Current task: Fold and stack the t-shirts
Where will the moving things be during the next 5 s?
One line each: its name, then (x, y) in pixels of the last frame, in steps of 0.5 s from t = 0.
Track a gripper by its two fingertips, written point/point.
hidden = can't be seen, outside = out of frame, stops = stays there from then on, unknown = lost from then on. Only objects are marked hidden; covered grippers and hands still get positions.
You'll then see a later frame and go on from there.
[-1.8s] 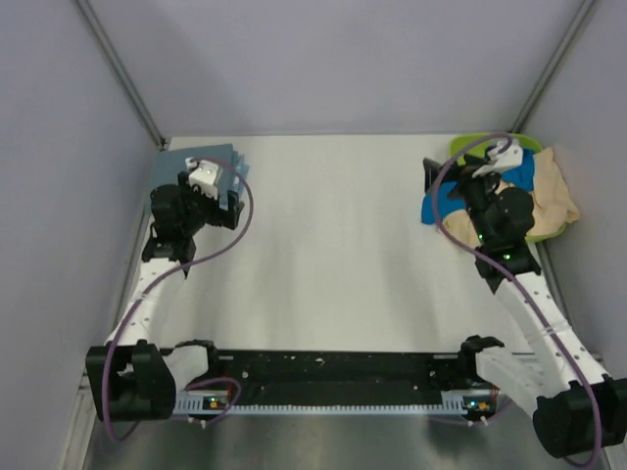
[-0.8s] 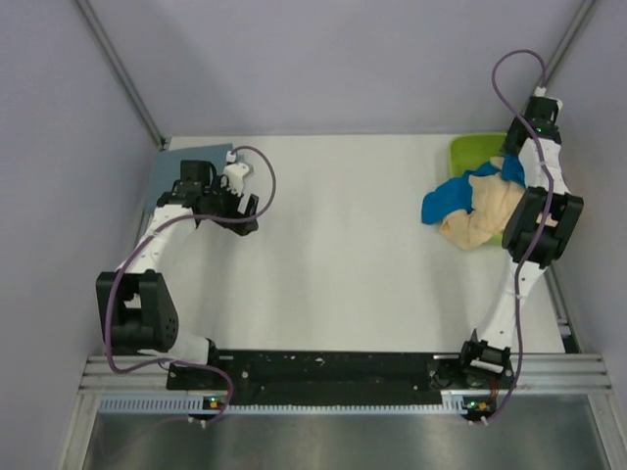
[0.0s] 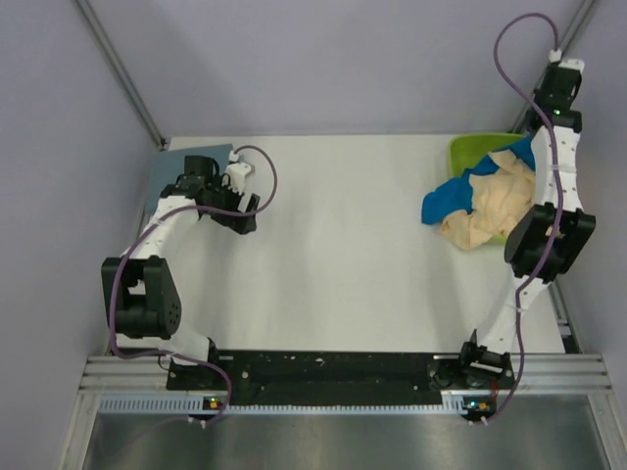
bright blue t-shirt: (480, 180) (447, 141) (370, 190) (356, 234) (371, 255) (365, 247) (354, 232) (347, 221) (348, 218) stops
robot's left gripper: (231, 214)/(256, 228) (223, 204)/(250, 221) (188, 197)/(220, 208) (175, 195)/(209, 205) (285, 227)/(298, 253) (328, 294)/(326, 325) (272, 230)/(274, 234) (252, 226)/(260, 246) (236, 241)/(248, 267) (224, 253)/(240, 278) (236, 269)/(247, 292)
robot's right gripper: (545, 125)/(546, 126) outside outside (368, 104)/(391, 109) (403, 209)/(438, 209) (409, 275)/(428, 275) (405, 242)/(406, 242) (405, 234)/(431, 235) (410, 276)/(416, 277) (428, 231)/(429, 231) (437, 234)/(438, 234)

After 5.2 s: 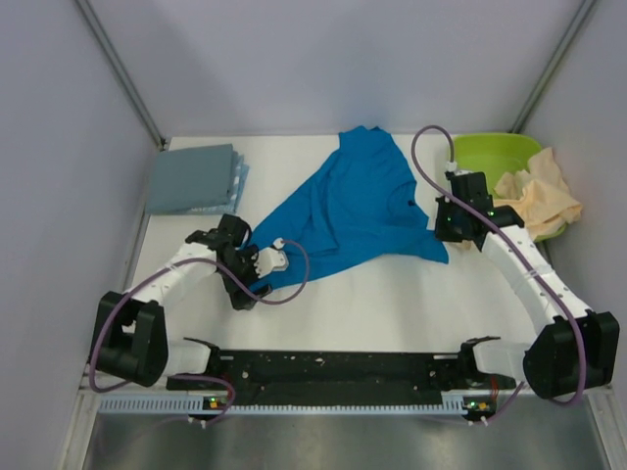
bright blue t-shirt: (349, 213) (350, 198) (352, 178) (340, 216) (247, 255) (214, 269) (213, 269) (226, 260) (312, 202) (347, 179) (352, 218)
robot's left gripper: (243, 281)/(252, 308) (244, 292)/(244, 293) (204, 171)/(204, 171) (141, 146)/(141, 146) (209, 151)/(209, 151) (189, 167)/(189, 167) (187, 170)/(187, 170) (186, 170)/(186, 170) (183, 155)/(183, 155) (165, 144)/(165, 144) (169, 131)/(169, 131)
robot's right gripper: (437, 234)/(438, 234) (437, 232)/(438, 232) (490, 146)/(491, 146) (595, 128)/(597, 128) (413, 137)/(419, 136) (296, 295)/(298, 274) (261, 305)/(263, 287) (264, 294)/(264, 293) (379, 158)/(380, 158) (533, 111)/(534, 111) (519, 75)/(520, 74)

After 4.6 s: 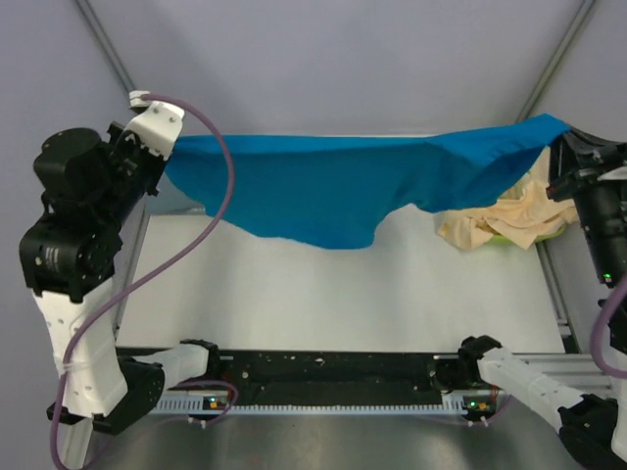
bright blue t-shirt: (348, 179) (353, 227) (343, 99) (344, 136) (331, 235) (328, 246) (331, 234) (331, 228) stops
robot's left gripper: (153, 143)/(153, 143) (185, 118)/(185, 118) (191, 50)/(191, 50) (212, 130)/(212, 130) (219, 285)/(219, 285) (218, 297)/(218, 297) (222, 264)/(222, 264) (218, 258)/(218, 258) (215, 248)/(220, 251) (192, 209)/(199, 213) (220, 268)/(229, 283)
robot's right gripper: (555, 118)/(557, 118) (488, 58)/(490, 58) (491, 11)/(492, 10) (473, 129)/(475, 128) (422, 295)/(423, 295) (432, 287)/(432, 286) (423, 240)/(423, 239) (427, 231)/(427, 230) (418, 225)/(421, 218) (414, 199)/(433, 189) (417, 277)/(435, 278)

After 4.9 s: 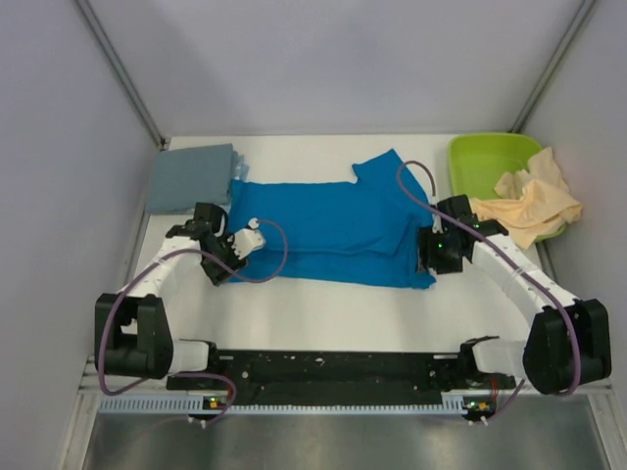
bright blue t-shirt: (331, 228) (333, 227) (333, 228) (333, 231) (333, 231) (334, 230) (330, 238) (327, 271) stops
robot's left gripper: (218, 266)/(227, 281) (225, 277)/(225, 277) (217, 276)/(217, 276) (211, 278)/(211, 278) (210, 273)/(210, 273) (206, 264)/(206, 264) (199, 283)/(199, 283) (189, 316)/(195, 330) (217, 266)/(221, 272) (353, 278)/(353, 291) (378, 293)/(378, 299)
robot's right gripper: (417, 270)/(437, 271) (414, 276)/(437, 278) (423, 279)/(446, 277) (445, 259)/(469, 262) (418, 281)/(431, 286) (437, 280)/(437, 281) (442, 281)/(442, 281) (444, 299)/(460, 313) (438, 265)/(442, 266) (414, 305)/(415, 305) (415, 302)/(416, 302)

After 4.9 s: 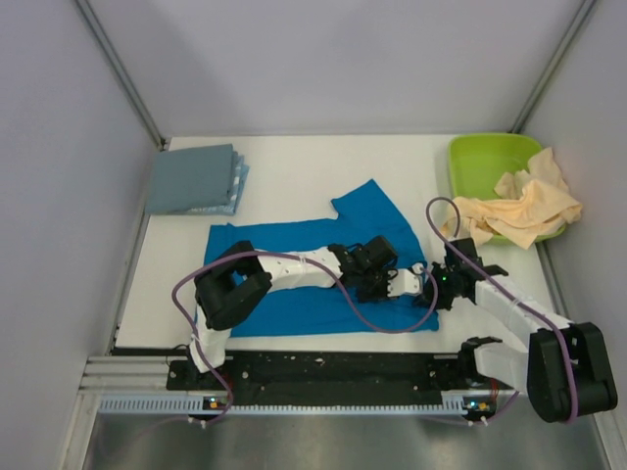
robot's left gripper: (379, 294)/(378, 302) (381, 287)/(381, 303) (382, 288)/(383, 292) (373, 276)/(373, 276) (334, 239)/(339, 247) (233, 204)/(248, 213) (194, 248)/(211, 252) (211, 253)/(211, 253) (191, 259)/(209, 262) (186, 221)/(204, 224) (186, 221)/(202, 228)
robot's right gripper: (415, 302)/(415, 303) (415, 301)/(416, 302) (415, 301)/(416, 301) (416, 301)/(417, 301) (416, 301)/(417, 301) (417, 213)/(430, 215) (411, 230)/(428, 230) (414, 235)/(415, 235) (408, 230)/(419, 230) (367, 165)/(381, 163) (364, 185)/(375, 181)

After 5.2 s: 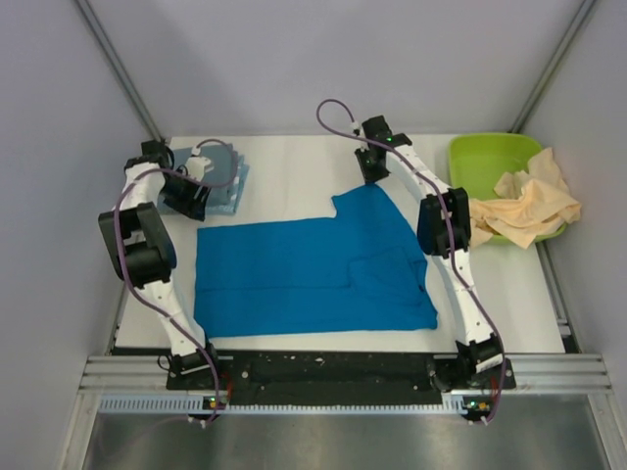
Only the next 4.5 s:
bright blue t-shirt: (323, 273) (323, 273) (321, 274) (319, 288) (319, 293) stops
robot's left gripper: (189, 211)/(204, 220) (200, 229)/(207, 235) (204, 238)/(204, 238) (199, 260)/(199, 260) (194, 284)/(194, 284) (186, 273)/(193, 290) (218, 279)/(218, 279) (206, 312)/(206, 312) (212, 268)/(213, 269) (249, 251)/(252, 260)
robot's right gripper: (367, 184)/(373, 182) (369, 189)/(369, 188) (379, 192)/(380, 192) (414, 247)/(415, 247) (414, 280)/(415, 280) (407, 291)/(423, 291) (379, 256)/(379, 256) (375, 304)/(376, 304) (365, 263)/(365, 263) (355, 308)/(356, 308)

